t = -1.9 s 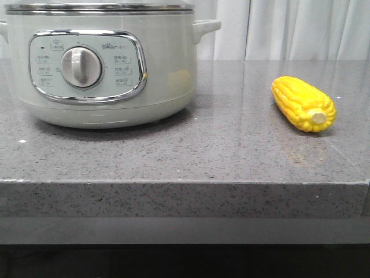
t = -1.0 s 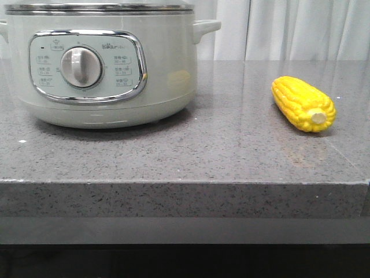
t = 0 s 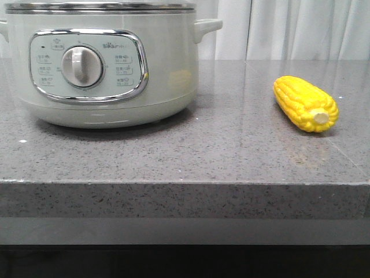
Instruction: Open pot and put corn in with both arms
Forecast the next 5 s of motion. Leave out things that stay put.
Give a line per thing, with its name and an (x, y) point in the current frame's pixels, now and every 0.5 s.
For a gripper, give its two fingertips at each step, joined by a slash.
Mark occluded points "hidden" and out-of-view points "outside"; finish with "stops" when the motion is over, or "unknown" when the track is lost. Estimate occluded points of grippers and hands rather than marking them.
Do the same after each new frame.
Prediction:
robot's right gripper: outside outside outside outside outside outside outside outside outside outside (356, 48)/outside

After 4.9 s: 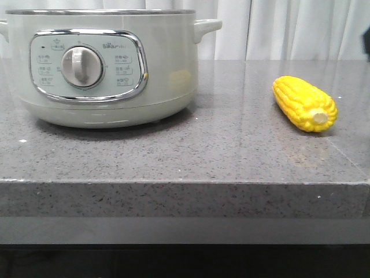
yellow corn cob: (305, 104) (305, 104) (306, 95) hidden (121, 4) hidden hidden hidden hidden hidden hidden
robot's right gripper: outside (300, 77)/(340, 84) (294, 84)/(319, 89) outside outside (119, 1)/(149, 8) outside outside outside outside outside

